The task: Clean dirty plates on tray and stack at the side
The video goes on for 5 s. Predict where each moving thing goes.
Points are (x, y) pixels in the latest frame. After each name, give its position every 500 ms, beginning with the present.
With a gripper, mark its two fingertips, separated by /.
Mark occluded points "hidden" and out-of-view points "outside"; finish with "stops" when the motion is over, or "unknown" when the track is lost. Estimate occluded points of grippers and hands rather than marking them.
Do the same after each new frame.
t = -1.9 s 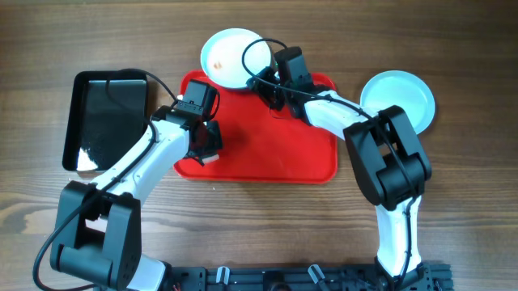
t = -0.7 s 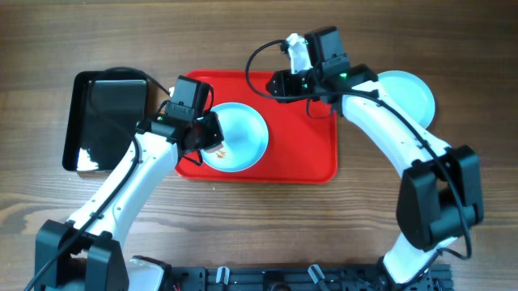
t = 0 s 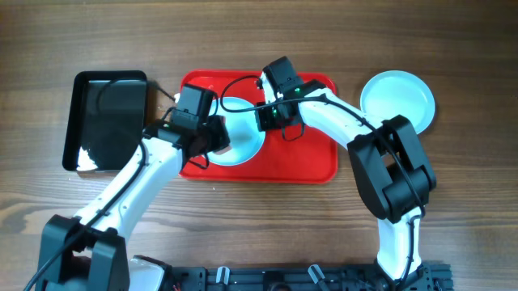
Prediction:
light blue plate: (231, 131) (229, 124) (227, 127) (227, 127) (229, 127) (246, 125) (290, 85) (275, 107) (259, 129) (256, 134) (259, 137)
green sponge: (220, 139) (230, 139) (207, 127) (211, 125) (199, 124) (181, 126) (199, 133) (216, 133) (233, 133) (232, 134) (228, 103)
robot's left gripper: (218, 137)/(218, 137) (227, 136)/(227, 136) (193, 126)/(193, 126) (215, 124)/(216, 124) (197, 125)/(198, 125) (179, 126)/(179, 126) (200, 131)/(200, 131) (207, 132)/(207, 132) (239, 129)/(239, 129) (231, 140)/(231, 140) (227, 100)/(228, 100)
robot's right gripper: (261, 123)/(261, 123) (261, 127)/(261, 127) (257, 130)/(257, 130) (260, 129)/(260, 129) (261, 129)/(261, 129) (280, 125)/(280, 125) (308, 65)/(309, 65) (305, 67)/(305, 66) (292, 127)/(293, 127) (293, 134)/(294, 134) (295, 141)/(295, 141)

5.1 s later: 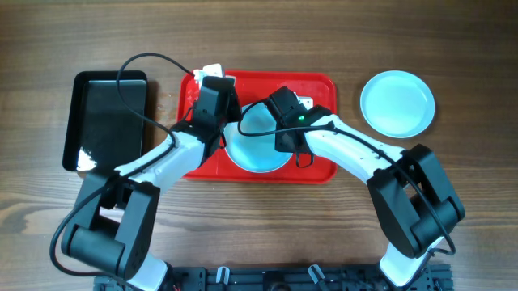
light blue plate: (260, 137) (261, 138) (249, 135) (279, 105) (303, 83) (306, 82) (319, 95) (398, 94) (397, 103) stops
green sponge: (227, 95) (243, 133) (228, 128) (219, 127) (214, 127) (215, 127) (215, 127) (216, 127) (203, 123) (135, 103) (112, 120)
robot's left gripper: (228, 94)/(228, 94) (248, 139)/(248, 139) (222, 123)/(222, 123) (206, 111)/(206, 111) (209, 124)/(210, 124) (209, 125)/(209, 125) (213, 126)/(213, 126) (213, 126)/(213, 126) (213, 126)/(213, 126) (152, 98)/(153, 98) (90, 129)/(116, 110)
robot's right gripper: (295, 141)/(295, 141) (295, 141)/(295, 141) (286, 142)/(287, 142) (295, 142)/(295, 142) (332, 68)/(333, 67) (327, 58)/(327, 58) (371, 85)/(372, 85) (435, 102)/(436, 103) (431, 100)/(433, 101) (325, 88)/(343, 99) (286, 107)/(312, 114)

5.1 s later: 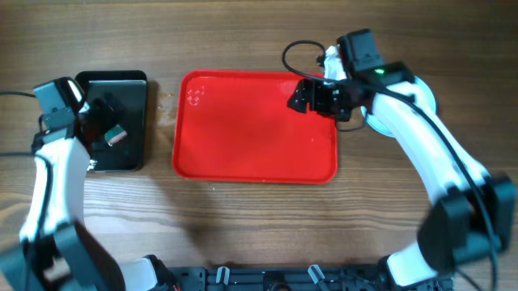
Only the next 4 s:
robot's left gripper: (89, 128)/(120, 105) (116, 130)/(146, 109) (116, 130)/(146, 109) (117, 130)/(146, 109) (117, 130)/(146, 109) (121, 138)/(154, 120) (144, 159)/(182, 159) (122, 160)/(163, 153) (122, 160)/(163, 153)
robot's right gripper: (290, 104)/(318, 110) (289, 161)/(332, 158) (312, 149)/(354, 141) (337, 160)/(375, 146) (358, 151)/(398, 146) stops

